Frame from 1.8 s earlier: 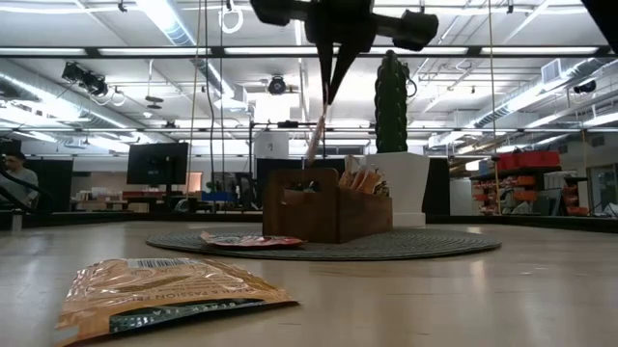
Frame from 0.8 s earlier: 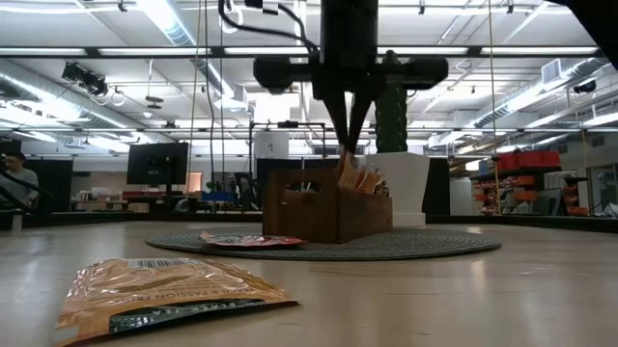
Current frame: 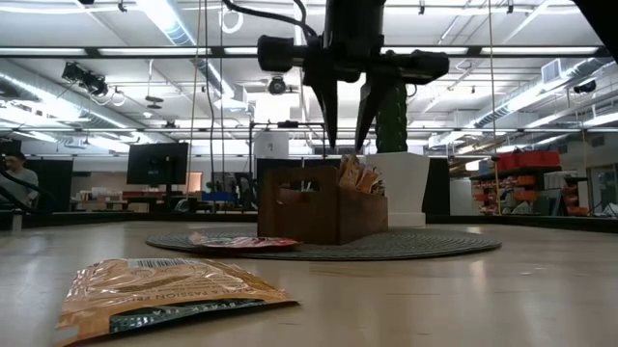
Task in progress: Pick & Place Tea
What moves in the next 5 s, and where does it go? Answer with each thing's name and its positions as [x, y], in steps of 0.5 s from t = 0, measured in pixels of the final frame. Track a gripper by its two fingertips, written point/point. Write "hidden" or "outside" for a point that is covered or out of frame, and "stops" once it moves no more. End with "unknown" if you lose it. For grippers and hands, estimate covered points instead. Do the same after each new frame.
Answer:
robot's left gripper: outside outside outside outside outside [162, 3]/[161, 1] [148, 41]/[147, 40] [89, 110]/[85, 105] [188, 174]/[196, 143] [165, 208]/[188, 170] [153, 242]/[183, 197]
robot's right gripper: [336, 148]/[357, 149] [322, 136]/[353, 141] [281, 115]/[291, 120] [231, 76]/[237, 80] outside outside outside outside outside outside outside

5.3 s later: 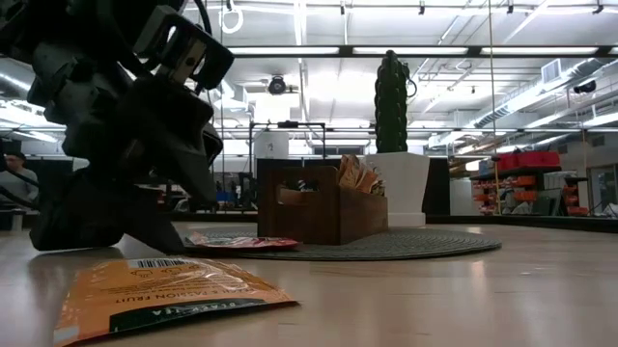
red tea packet: [243, 241] [253, 241] [270, 240] [281, 234] [276, 139] [244, 49] [210, 39] [219, 0] [204, 1] hidden hidden
robot's left gripper: [169, 250]/[201, 204] [186, 254]/[218, 213] [201, 245]/[221, 221] [238, 224]/[239, 223] [217, 108]/[218, 107] [190, 38]/[190, 38] [157, 7]/[157, 7] outside outside outside outside

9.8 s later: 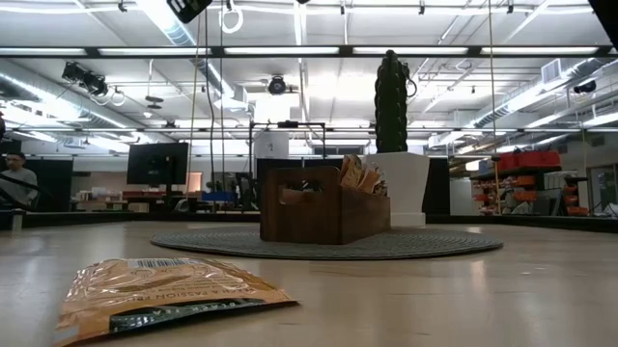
red tea packet: hidden hidden hidden [334, 10] [326, 96] [334, 133] [339, 153] [337, 158] [336, 168] hidden hidden
robot's left gripper: outside outside outside [178, 1]/outside outside [172, 0]/outside [173, 5]/outside [173, 6]/outside [172, 8]/outside [171, 12]/[166, 0] [170, 17]/[165, 5]
robot's right gripper: outside outside outside outside [339, 85]/[339, 85] [353, 124]/[353, 124] [346, 142]/[346, 142] [343, 144]/[343, 144] [337, 142]/[352, 147] [289, 102]/[317, 120] outside/[285, 22]

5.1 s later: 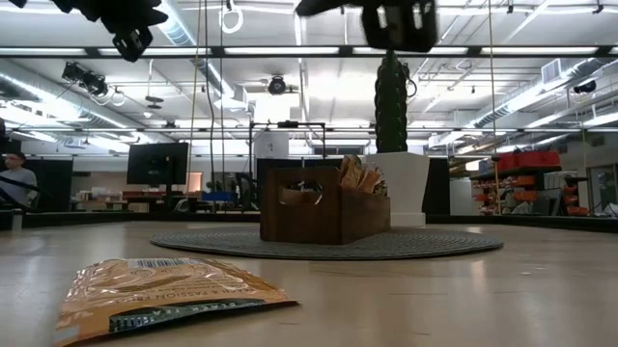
orange passion fruit black tea packet: [166, 293] [166, 293] [166, 293] [166, 293] [205, 295] [220, 296] [256, 270] [340, 80] [369, 2] [371, 0] hidden
robot's left gripper: [166, 20]/[160, 7] [129, 56]/[122, 35] [138, 107]/[137, 70] [126, 215]/[143, 146] [118, 285]/[149, 207] [121, 324]/[143, 289] [169, 300]/[169, 299] [267, 79]/[267, 79] outside outside outside
robot's right gripper: outside/[300, 13] outside/[394, 13] outside outside outside outside outside outside outside outside outside

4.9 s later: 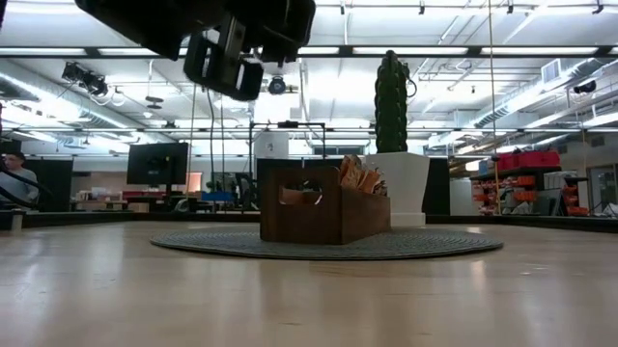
orange passion fruit black tea packet: hidden hidden hidden hidden hidden hidden [324, 43] [330, 97] [333, 153] [330, 178] [322, 184]
robot's left gripper: outside outside outside outside [335, 28]/[335, 26] outside outside outside outside stops
robot's right gripper: outside outside outside outside outside outside [343, 19]/[343, 19] [343, 95]/[343, 95] [330, 140]/[330, 140] [331, 151]/[331, 151] [324, 149]/[341, 157]

